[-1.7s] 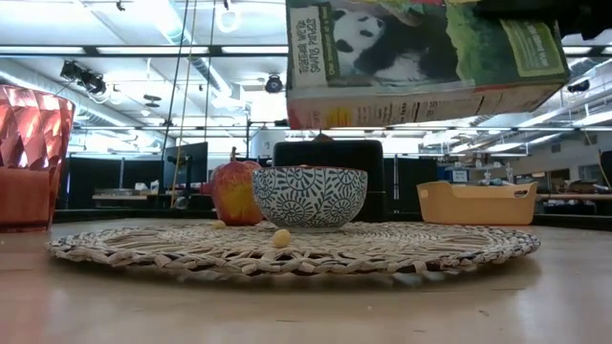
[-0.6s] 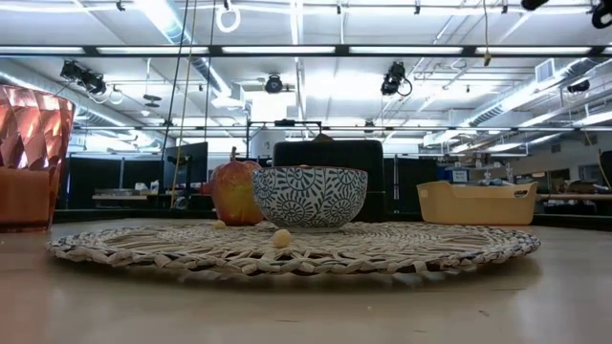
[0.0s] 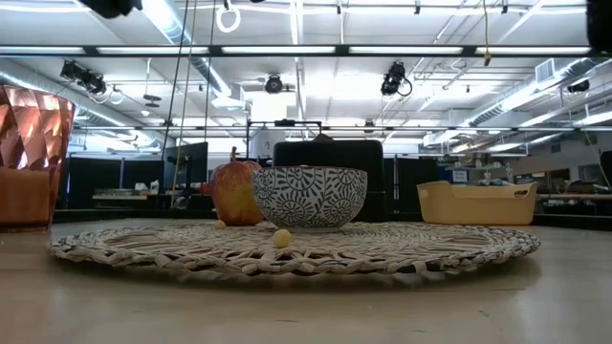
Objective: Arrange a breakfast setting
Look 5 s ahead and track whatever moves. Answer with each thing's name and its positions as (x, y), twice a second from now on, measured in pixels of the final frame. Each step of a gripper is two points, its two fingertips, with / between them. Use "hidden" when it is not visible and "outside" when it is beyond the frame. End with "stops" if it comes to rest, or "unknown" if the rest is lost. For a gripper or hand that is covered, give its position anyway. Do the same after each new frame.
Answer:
panda cereal box: hidden hidden hidden hidden hidden hidden hidden hidden hidden (197, 53) (164, 105)
robot's left gripper: outside outside outside outside outside outside outside outside outside (188, 65)/(196, 64) (158, 123)/(166, 124)

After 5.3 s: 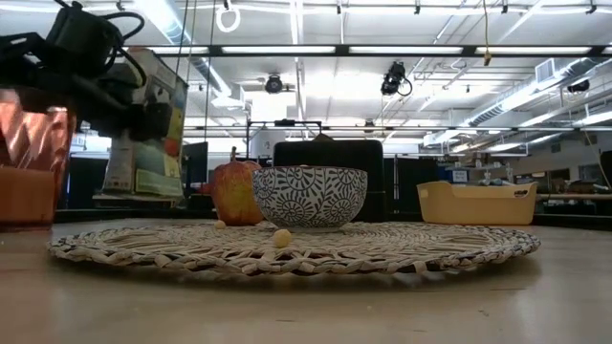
panda cereal box: (146, 124) (159, 113) (168, 94) (163, 98) (158, 102) (164, 123) (173, 141) (183, 148) (178, 149) (173, 149) (169, 149)
robot's left gripper: (143, 137)/(152, 137) (149, 132)/(157, 133) (166, 96)/(174, 96) (152, 111)/(161, 111) (156, 117)/(165, 118) (165, 140)/(175, 141) (167, 158)/(178, 159) (170, 158)/(190, 160) (164, 161)/(183, 162) (144, 164)/(166, 162) (130, 165)/(151, 159)

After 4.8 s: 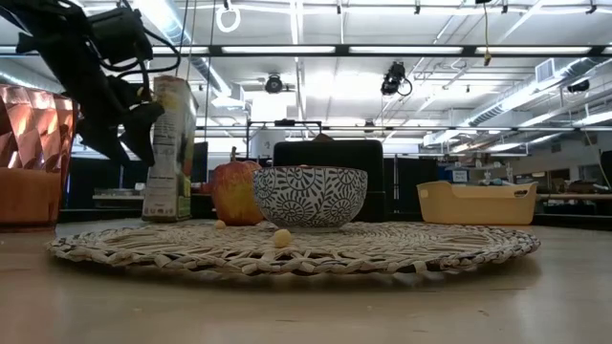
round cereal puff: (282, 238) (282, 238) (282, 238) (282, 238) (282, 238) (282, 238) (282, 238) (282, 238) (279, 238) (272, 238) (268, 238)
robot's left gripper: (130, 165)/(152, 163) (138, 155)/(156, 143) (177, 113)/(187, 89) (201, 89)/(209, 60) (203, 81)/(214, 59) (213, 163)/(230, 160) (210, 208)/(234, 209) (213, 211)/(231, 213) (217, 224)/(232, 226) (219, 225)/(228, 227) (220, 226)/(226, 228)

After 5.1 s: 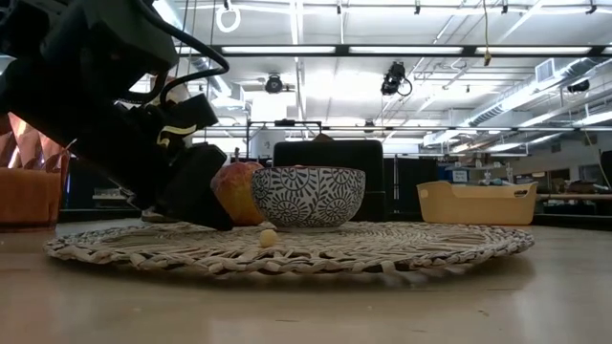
robot's left gripper: (220, 226)/(226, 227) (232, 180)/(236, 179) (280, 116)/(284, 112) (288, 143)/(298, 135) (312, 58)/(320, 34) (281, 101)/(287, 76) (275, 207)/(288, 208) (260, 228)/(268, 232) (259, 234)/(262, 238) (259, 235)/(261, 237) (260, 230)/(262, 232)

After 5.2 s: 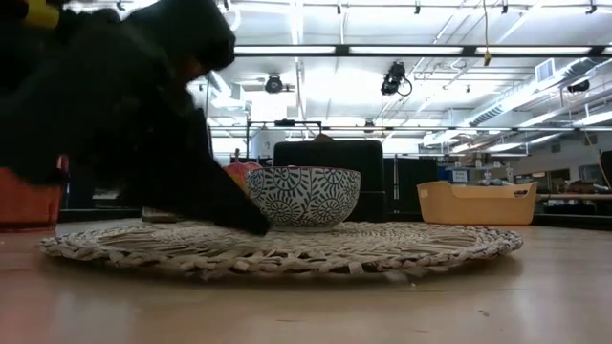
robot's left gripper: (264, 215)/(265, 216) (317, 99)/(321, 96) (318, 146)/(328, 143) (321, 2)/outside outside outside outside outside outside outside outside
robot's right gripper: outside outside outside outside outside (389, 28)/(403, 41) (311, 71)/(327, 79) (303, 96)/(316, 98) (308, 88)/(321, 88) (309, 91)/(323, 90) (309, 92)/(323, 94)

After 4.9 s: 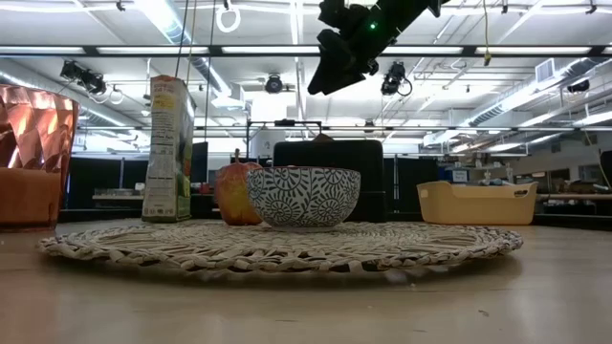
dark teal plate: hidden hidden hidden (19, 126) (69, 158) (100, 169) (103, 193) (100, 216) stops
robot's right gripper: (309, 93)/(323, 94) (307, 91)/(322, 94) (307, 91)/(322, 94) (307, 91)/(322, 94) (303, 88)/(315, 92) (303, 87)/(315, 91) (304, 88)/(316, 93) (307, 82)/(321, 84) (315, 109)/(324, 111) (315, 141)/(322, 141) (321, 145)/(323, 145)

